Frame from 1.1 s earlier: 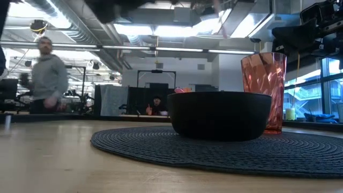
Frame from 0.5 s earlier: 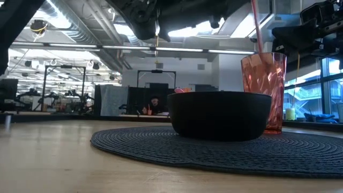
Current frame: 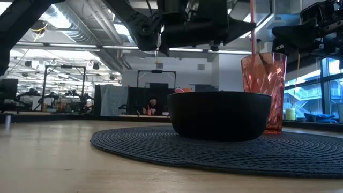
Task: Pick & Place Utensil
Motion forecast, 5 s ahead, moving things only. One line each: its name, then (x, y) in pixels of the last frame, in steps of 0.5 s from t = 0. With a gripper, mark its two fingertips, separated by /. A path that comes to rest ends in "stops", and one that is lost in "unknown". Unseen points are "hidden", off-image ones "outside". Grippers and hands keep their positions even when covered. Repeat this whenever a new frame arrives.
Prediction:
red straw: (253, 53) (252, 68) stops
robot's left gripper: (257, 25)/(257, 25) (257, 30)/(259, 27) outside outside outside (94, 35)/(94, 35) (96, 42)/(96, 42) (93, 48)/(93, 48) (93, 48)/(93, 48) (94, 58)/(94, 58) (95, 60)/(95, 60)
robot's right gripper: (269, 33)/(269, 33) (269, 32)/(269, 32) (270, 33)/(270, 33) (270, 33)/(269, 34) (277, 22)/(276, 22) (271, 32)/(270, 32) (274, 26)/(274, 26) (277, 33)/(277, 33) (280, 32)/(280, 32) (275, 33)/(275, 33) (279, 31)/(278, 31)

